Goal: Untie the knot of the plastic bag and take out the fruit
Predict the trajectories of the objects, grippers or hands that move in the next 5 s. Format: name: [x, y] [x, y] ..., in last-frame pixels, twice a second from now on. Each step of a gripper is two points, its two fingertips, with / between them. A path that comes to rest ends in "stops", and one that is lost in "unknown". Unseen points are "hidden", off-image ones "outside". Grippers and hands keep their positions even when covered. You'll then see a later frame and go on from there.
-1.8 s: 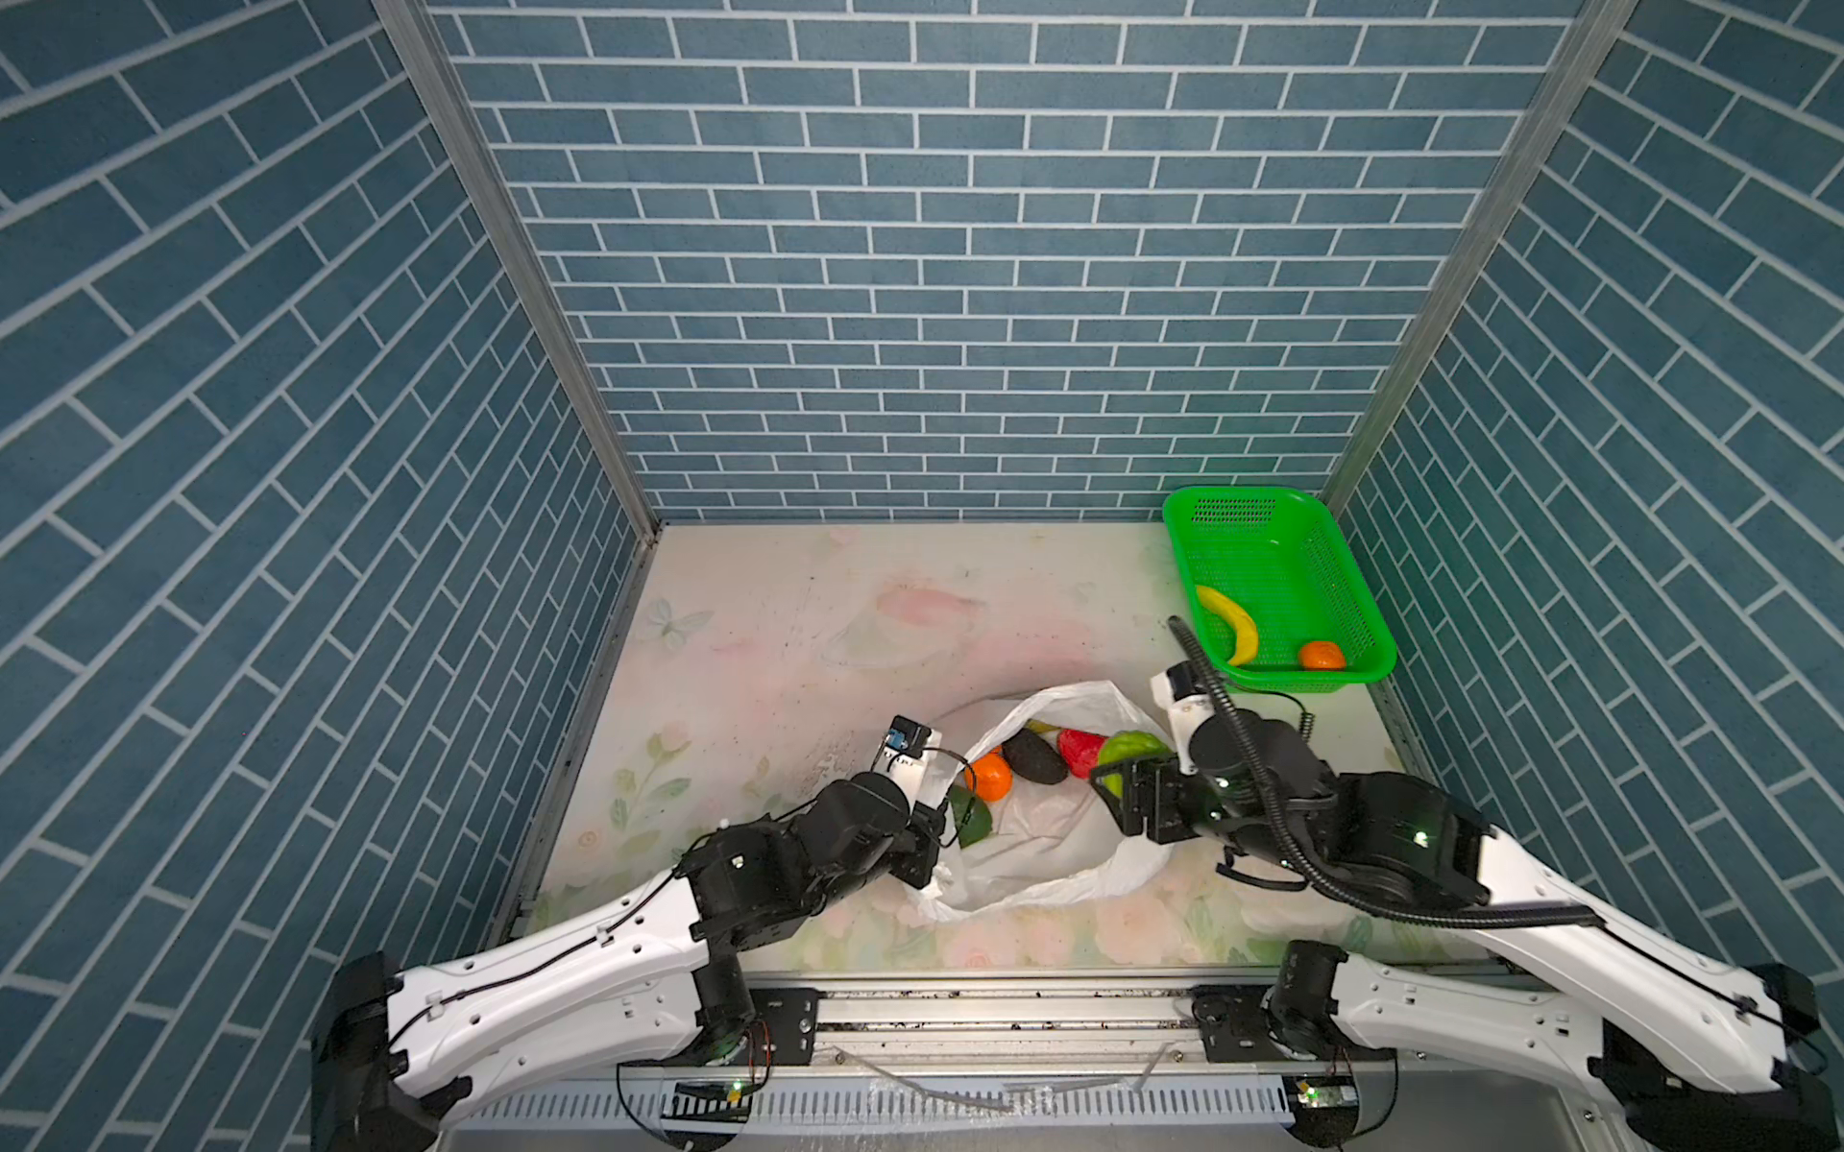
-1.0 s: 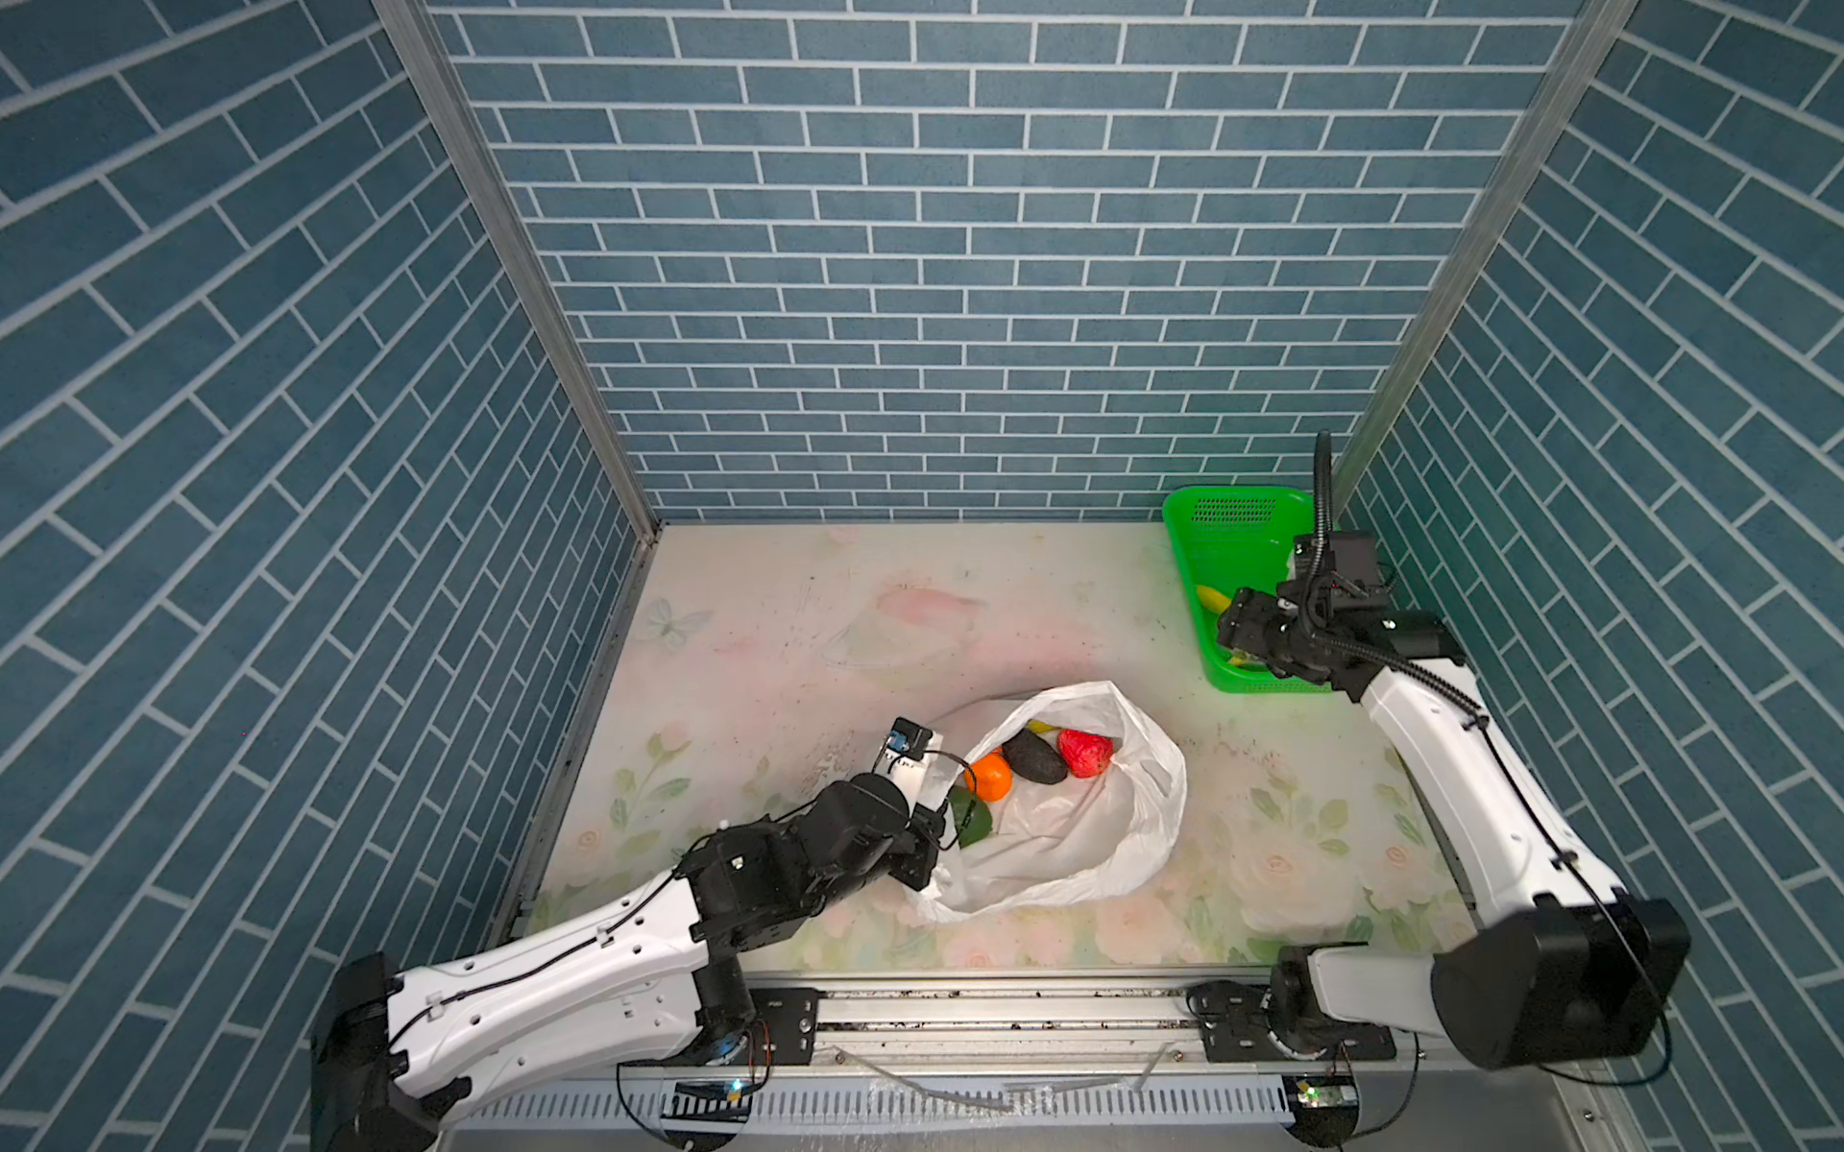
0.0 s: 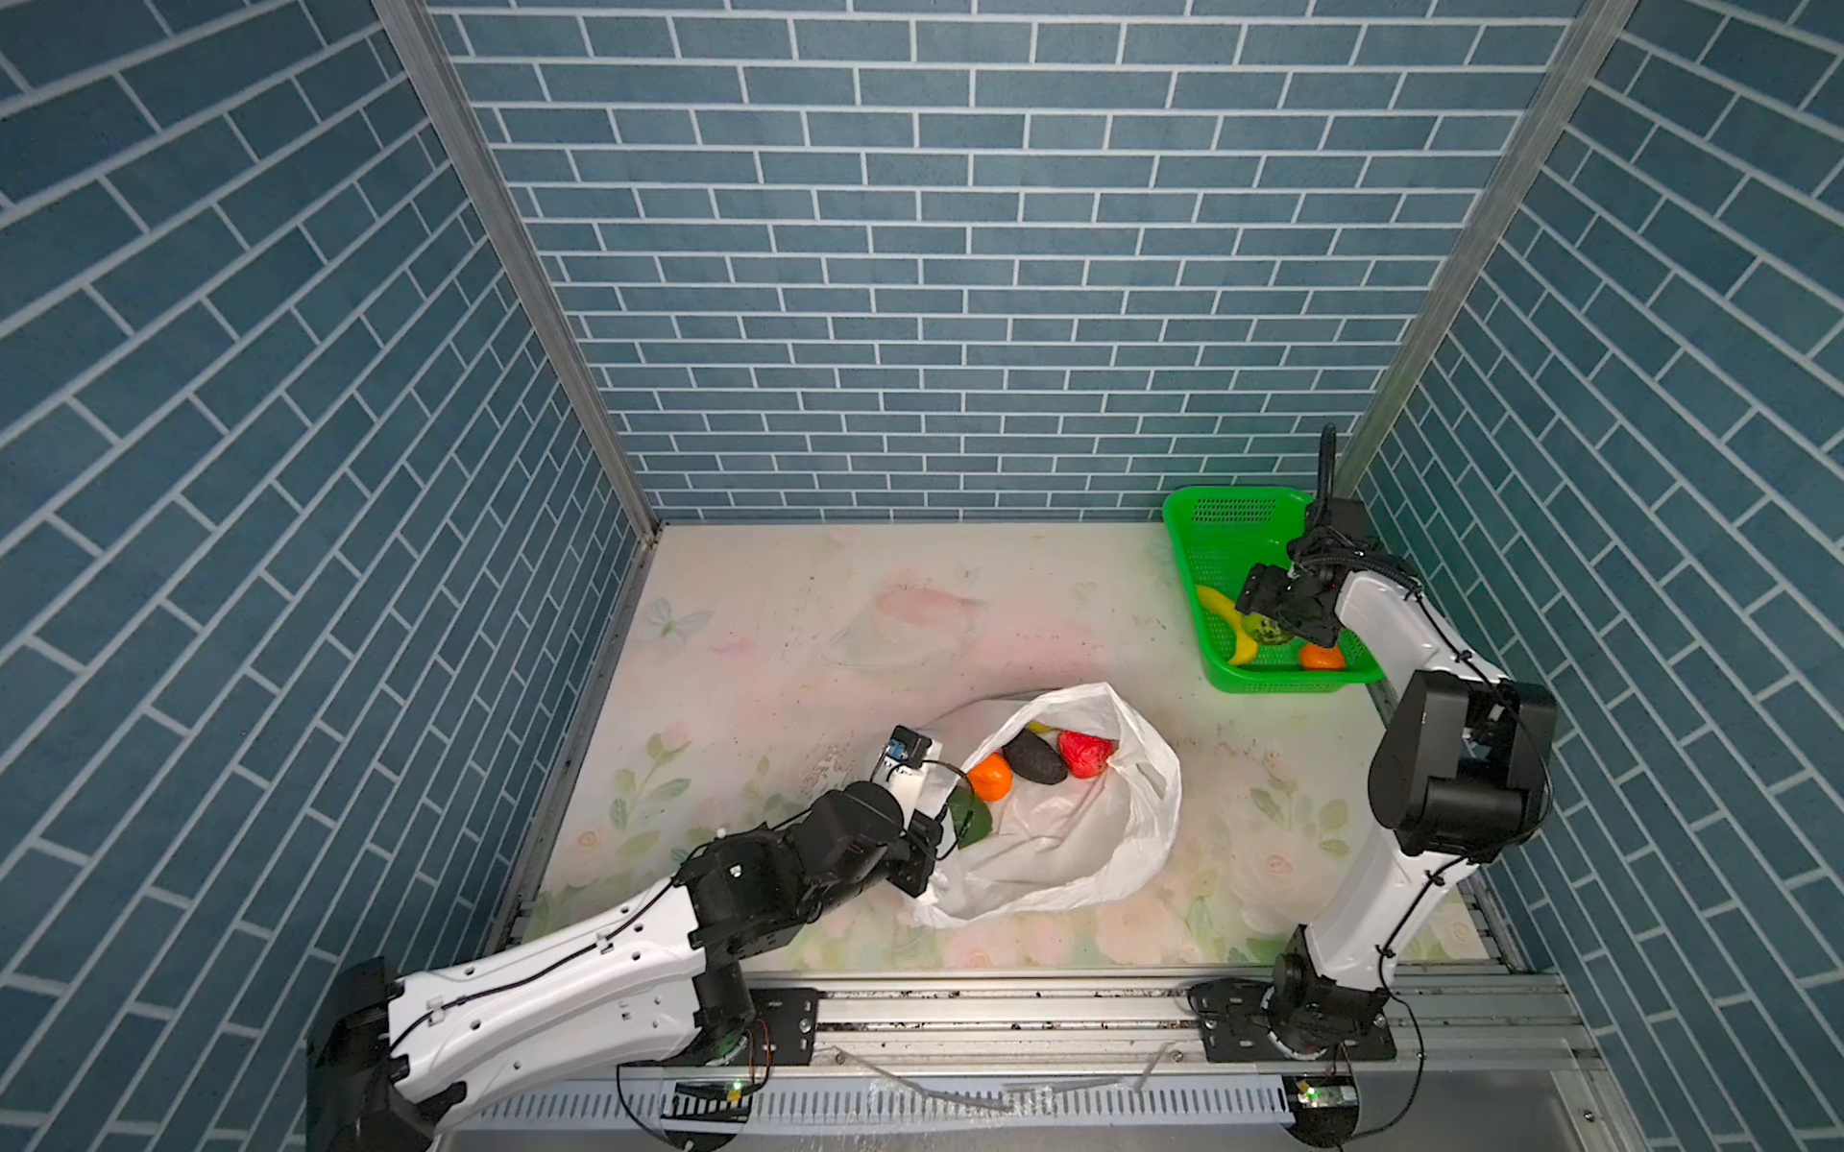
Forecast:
robot's right gripper: [1243, 602]/[1298, 625] [1244, 599]/[1305, 624] [1166, 648]/[1232, 659] [1040, 793]/[1101, 763] [1015, 839]/[1065, 814] [994, 812]/[1045, 798] [1005, 756]/[1067, 756] [1000, 751]/[1065, 752] [1007, 755]/[1068, 757] [1013, 760]/[1048, 760] [1006, 787]/[1041, 785]

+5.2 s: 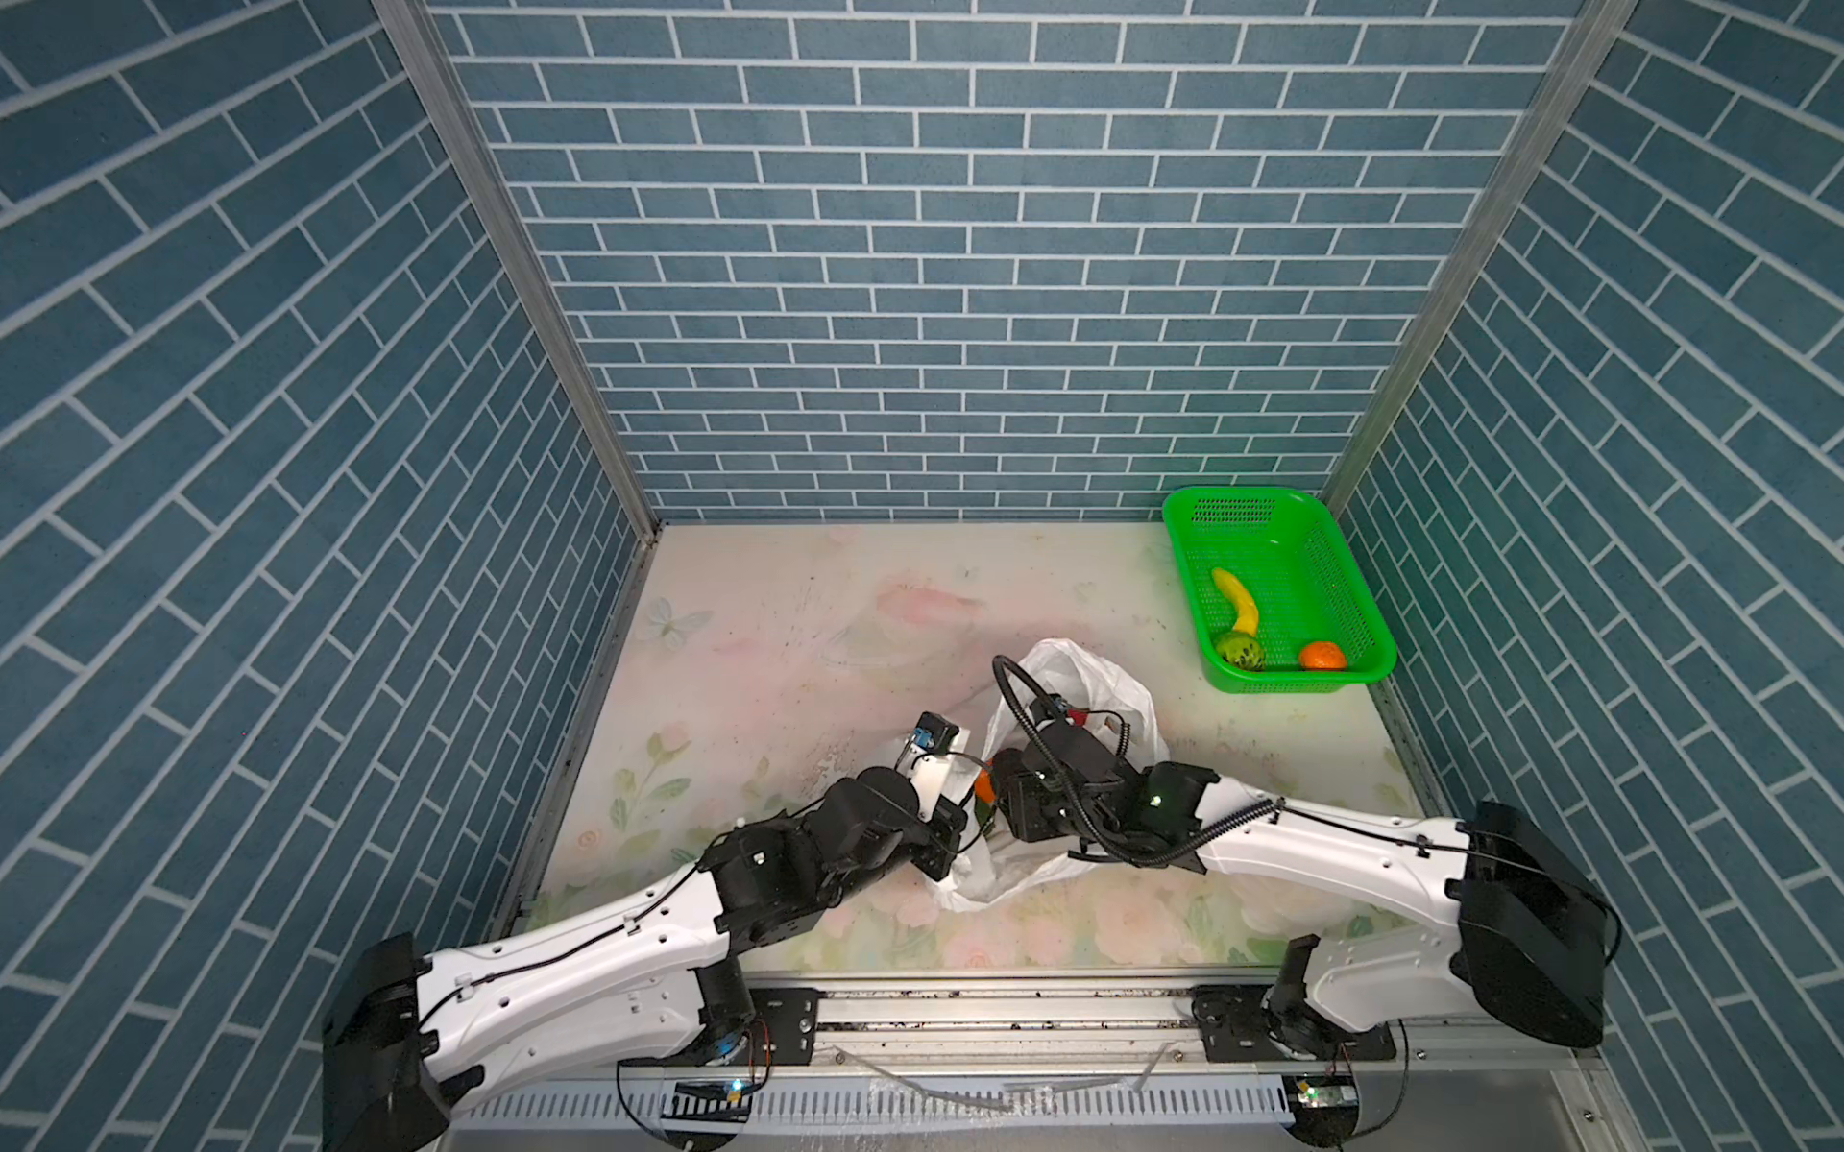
dark avocado: [1014, 775] [1073, 735] [1157, 675] [1226, 619] [1273, 576] [1297, 625] hidden hidden [1297, 590] stops
robot's right gripper: [1000, 797]/[1035, 792] [1034, 765]/[1070, 759] [1151, 694]/[1189, 698] [1215, 612]/[1250, 626] [1253, 582]/[1283, 597] [1246, 575]/[1295, 598] [1199, 593]/[1254, 611] [1096, 718]/[1149, 713] [1021, 773]/[1071, 757] [993, 821]/[1037, 803] [961, 759]/[1019, 751]

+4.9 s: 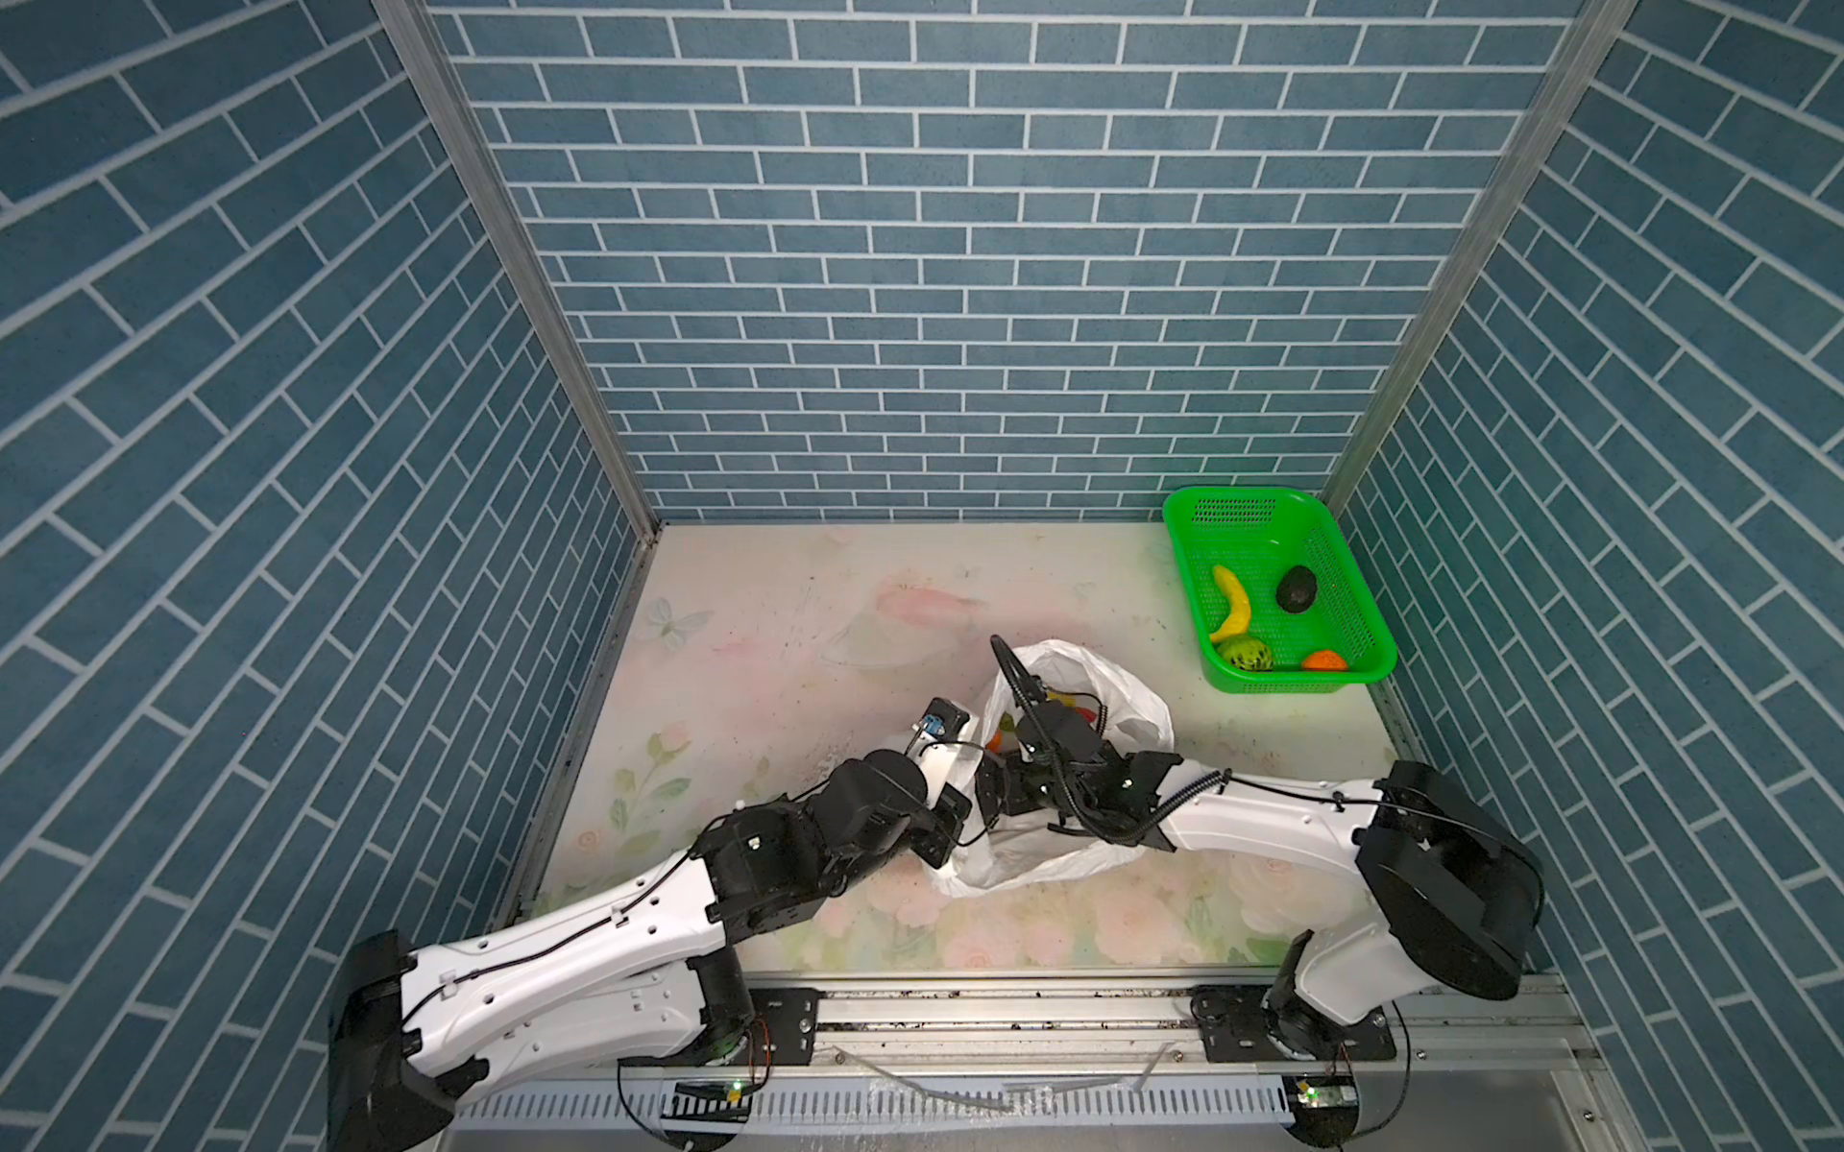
large orange: [997, 746] hidden hidden hidden [1006, 755] [1013, 760] [1026, 748] [1091, 714] [1226, 636] [1291, 605] [1271, 613]
red fruit: [1075, 726] hidden hidden hidden hidden [1037, 737] stops
robot's right gripper: [966, 774]/[1023, 763] [958, 718]/[1017, 724] [941, 722]/[999, 728] [951, 725]/[993, 730] [982, 746]/[1023, 750] [993, 758]/[1036, 756] [997, 746]/[1040, 741] [1060, 697]/[1105, 699] [1222, 613]/[1268, 634] [1275, 583]/[1315, 609] [1269, 574]/[1319, 605]

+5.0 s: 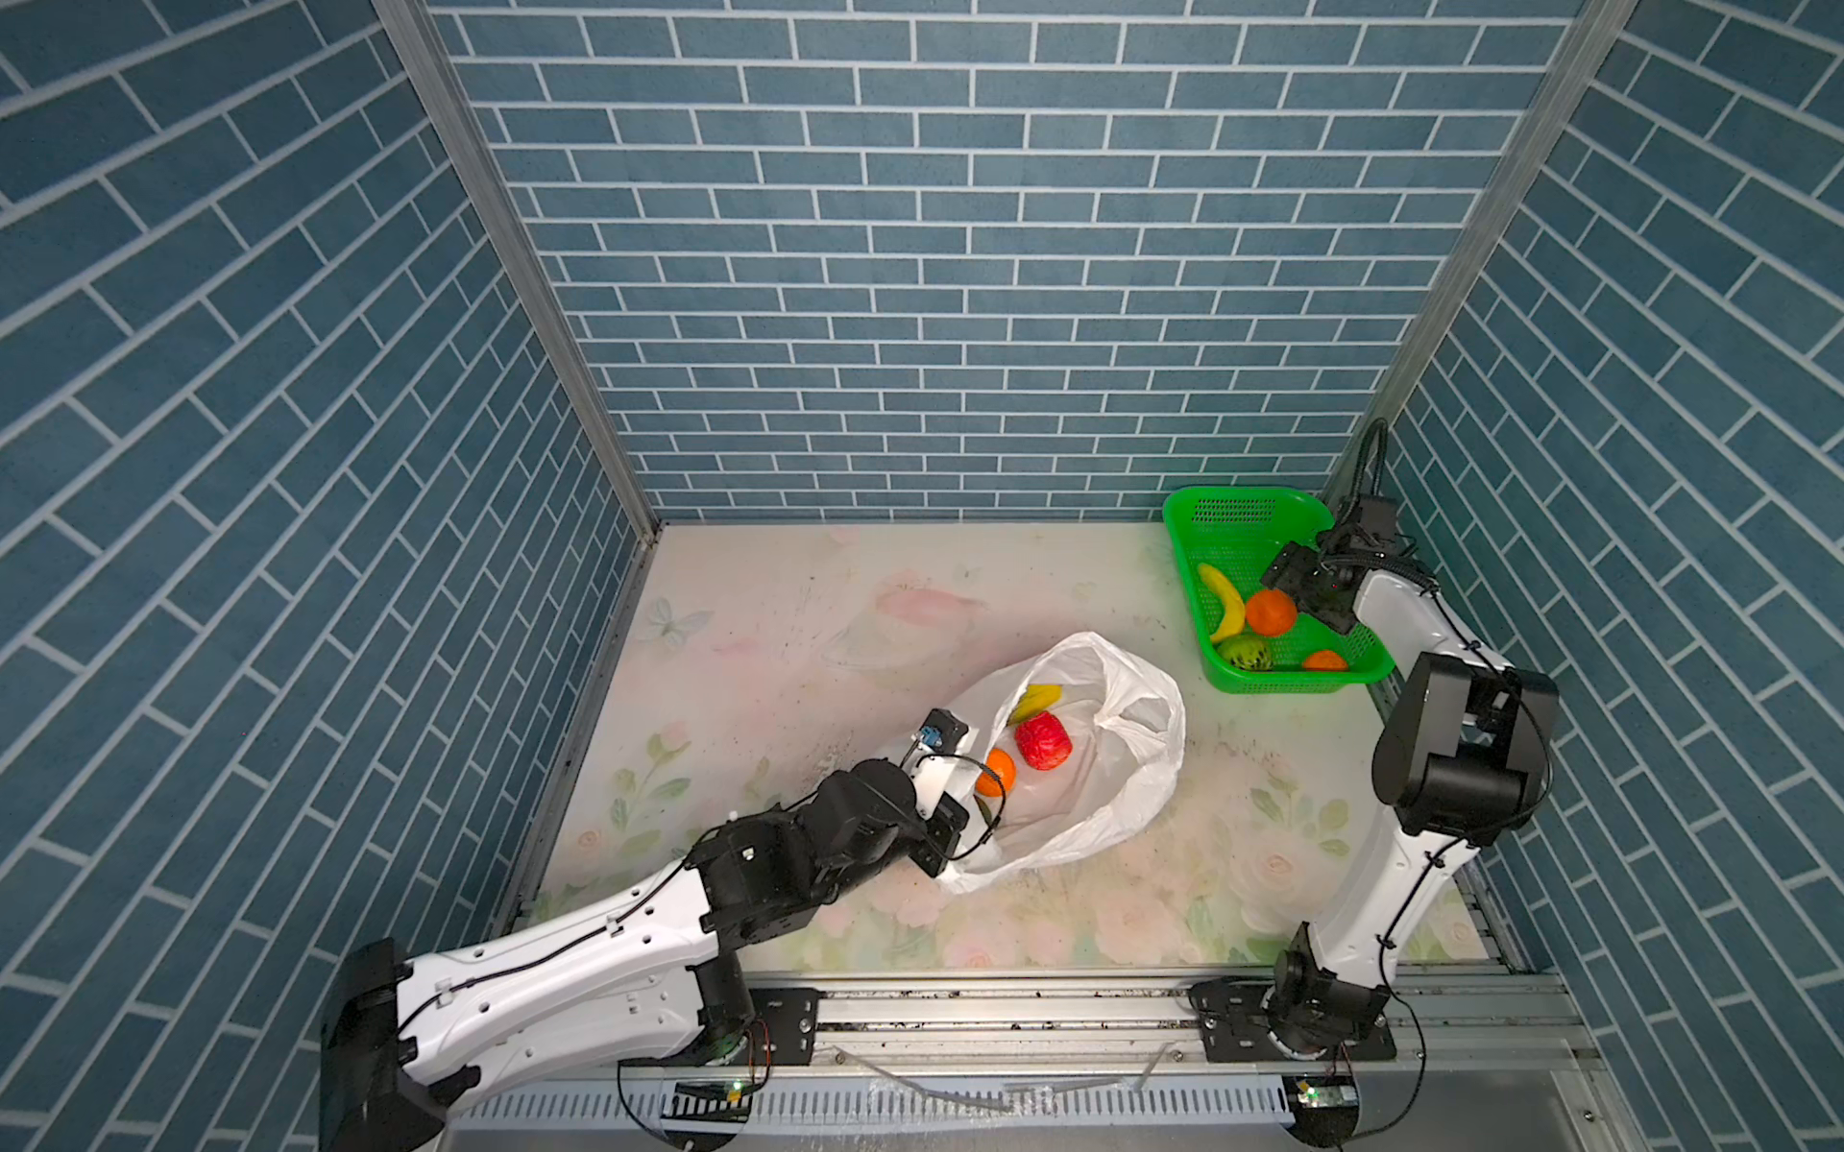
white plastic bag: [1060, 760] [1057, 761] [1054, 766] [1051, 767] [1046, 773] stops
robot's right gripper: [1269, 574]/[1319, 605] [1207, 574]/[1261, 600] [1125, 646]/[1184, 654] [1028, 747]/[1085, 730] [1026, 837]/[1078, 810] [1019, 861]/[1073, 832] [969, 797]/[1023, 782] [962, 752]/[1014, 755] [969, 774]/[1020, 776] [980, 777]/[1016, 778] [989, 796]/[1026, 791]

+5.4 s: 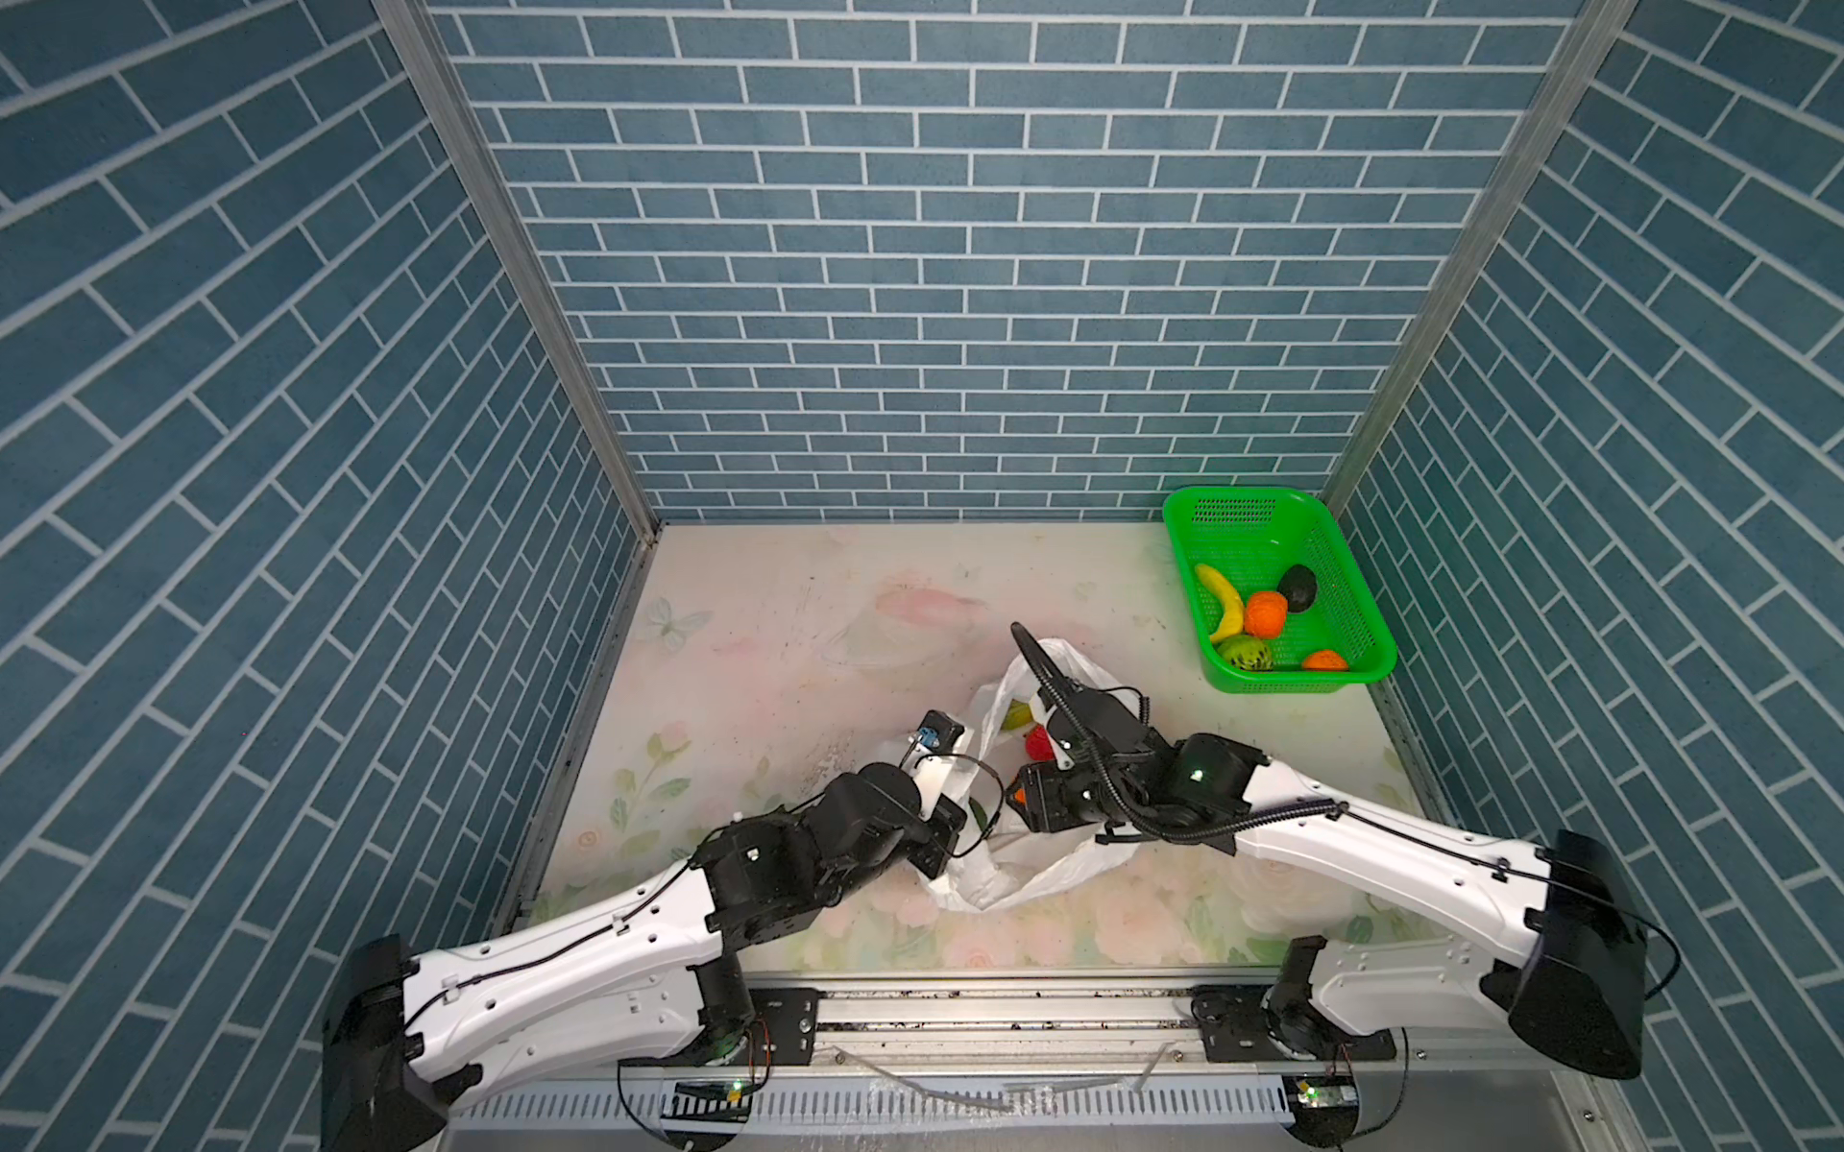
small orange: [1026, 795] hidden hidden [1288, 635] [1284, 661] [1282, 662] hidden [1282, 662] stops
robot's right gripper: [1007, 797]/[1045, 789] [1105, 657]/[1144, 662] [1242, 607]/[1275, 627] [1272, 590]/[1310, 611] [1271, 601]/[1324, 627] [1262, 581]/[1316, 607] [1162, 644]/[1218, 657] [1055, 748]/[1110, 736] [1027, 805]/[1076, 784] [1003, 809]/[1053, 792] [1009, 728]/[1065, 724]

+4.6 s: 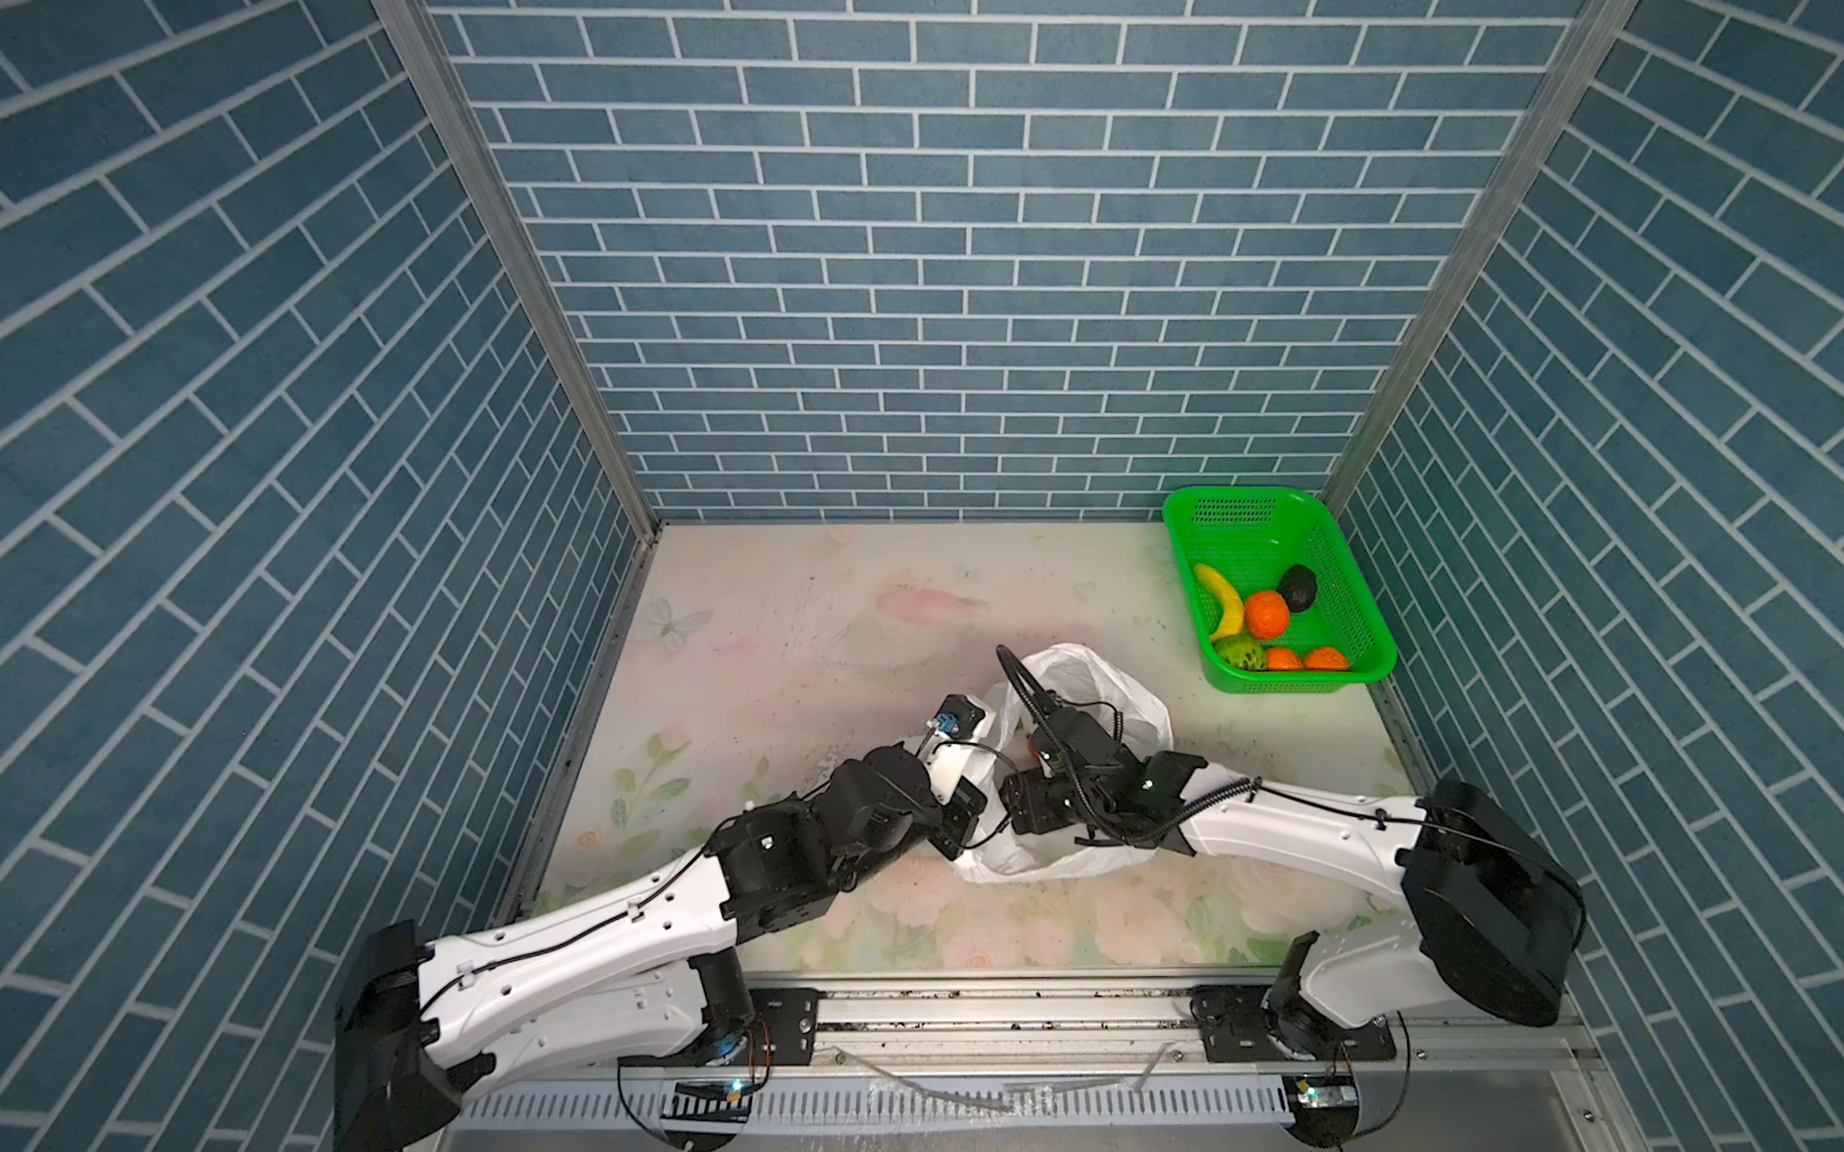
red fruit: [1049, 740] hidden hidden hidden hidden hidden [1080, 742] [1173, 662] [1284, 622] stops
robot's right gripper: [1001, 796]/[1050, 783] [1014, 721]/[1072, 719] [1027, 724]/[1087, 724] [1040, 725]/[1080, 726] [1012, 727]/[1052, 727] [1009, 742]/[1050, 738] [1051, 733]/[1093, 729] [1163, 629]/[1208, 639] [1276, 597]/[1318, 619] [1305, 580]/[1342, 602] [1299, 578]/[1352, 610]

